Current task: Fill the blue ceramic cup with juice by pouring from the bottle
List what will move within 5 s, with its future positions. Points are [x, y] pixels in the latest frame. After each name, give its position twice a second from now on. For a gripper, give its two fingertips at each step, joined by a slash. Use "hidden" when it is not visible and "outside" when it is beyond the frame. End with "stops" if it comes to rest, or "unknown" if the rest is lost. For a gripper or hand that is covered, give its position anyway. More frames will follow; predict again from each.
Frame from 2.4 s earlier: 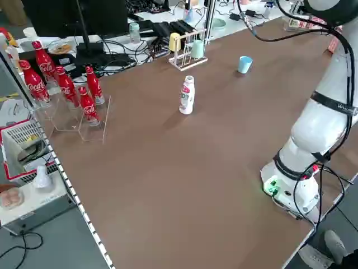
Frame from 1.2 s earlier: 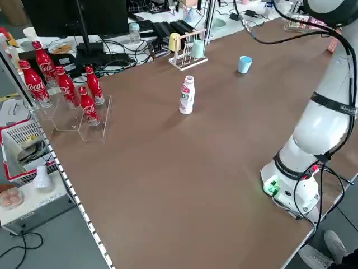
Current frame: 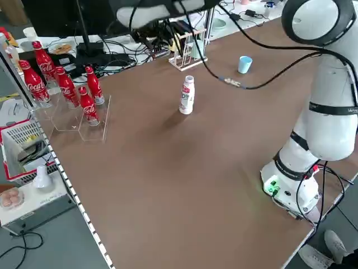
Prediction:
white juice bottle with pink label: [187, 96] [187, 96] [187, 96] [187, 96] [187, 96] [187, 96] [187, 96] [187, 96] [188, 96] [189, 90] [193, 77]
left gripper: [155, 57]/[173, 52] [159, 67]/[175, 68] [162, 77]/[177, 85] [166, 85]/[179, 98] [171, 87]/[184, 98] [175, 88]/[188, 99] [179, 90]/[192, 100] [180, 91]/[193, 99] [182, 91]/[194, 98] [184, 86]/[197, 92] [187, 74]/[200, 79]
right gripper: outside outside outside [252, 44]/[264, 54] [247, 49]/[259, 59] [243, 54]/[255, 65] [239, 58]/[251, 69] stops

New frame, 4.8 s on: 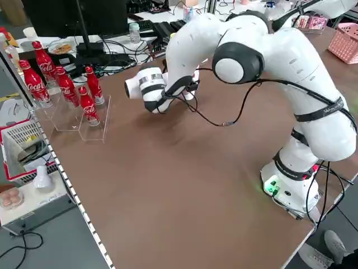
white juice bottle with pink label: [191, 81] [195, 71] [199, 64] [204, 57] [210, 52] [215, 51] [220, 53] [225, 54] [229, 56] [230, 58] [230, 61]
left gripper: [186, 77]/[199, 83] [189, 68]/[202, 73] [194, 61]/[207, 66] [198, 54]/[211, 59] [204, 49]/[217, 55] [210, 48]/[222, 54] [215, 48]/[226, 55] [221, 49]/[231, 57] [225, 50]/[235, 59] [226, 52]/[236, 61] [227, 54]/[237, 63]

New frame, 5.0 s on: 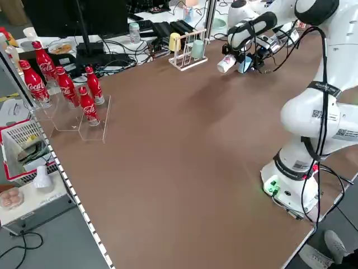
white juice bottle with pink label: [230, 61] [230, 60] [231, 60] [231, 60] [232, 60] [232, 59] [232, 59] [232, 58] [233, 59] [231, 59] [225, 56]
left gripper: [227, 54]/[237, 63] [227, 54]/[237, 63] [228, 54]/[238, 63] [229, 54]/[238, 63] [229, 54]/[238, 62] [229, 53]/[238, 62] [230, 52]/[239, 61] [230, 52]/[239, 61] [230, 54]/[240, 61] [227, 54]/[238, 60] [221, 50]/[232, 57]

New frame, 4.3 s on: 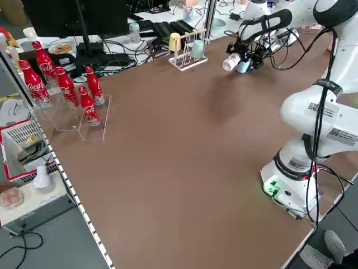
white juice bottle with pink label: [233, 61] [227, 57] [221, 54] [213, 54] [202, 59] [191, 65] [191, 75] [192, 85] [192, 95] stops
left gripper: [229, 55]/[241, 62] [223, 52]/[235, 58] [217, 48]/[229, 55] [209, 49]/[221, 55] [197, 55]/[210, 61] [186, 61]/[199, 67] [186, 71]/[199, 78] [186, 82]/[199, 88] [187, 92]/[200, 98] stops
right gripper: [239, 60]/[248, 69] [239, 60]/[248, 69] [239, 60]/[248, 69] [239, 59]/[248, 68] [239, 59]/[248, 68] [239, 59]/[248, 68] [239, 59]/[249, 68] [238, 58]/[249, 68] [238, 57]/[250, 68] [251, 38]/[261, 47] [255, 33]/[265, 40]

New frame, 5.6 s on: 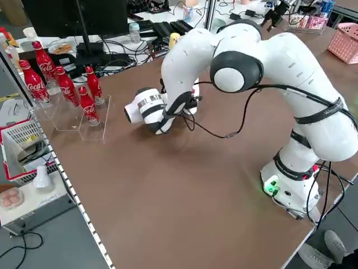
left gripper: [183, 89]/[200, 100] [177, 88]/[193, 100] [171, 87]/[185, 100] [175, 68]/[191, 76] [180, 49]/[197, 52] [185, 30]/[204, 29] [186, 25]/[204, 22] [186, 20]/[204, 16] [185, 16]/[202, 11] [185, 14]/[202, 10] [187, 15]/[204, 10]
right gripper: [261, 26]/[268, 31] [263, 16]/[273, 19] [265, 6]/[277, 7] outside outside outside outside outside outside outside outside

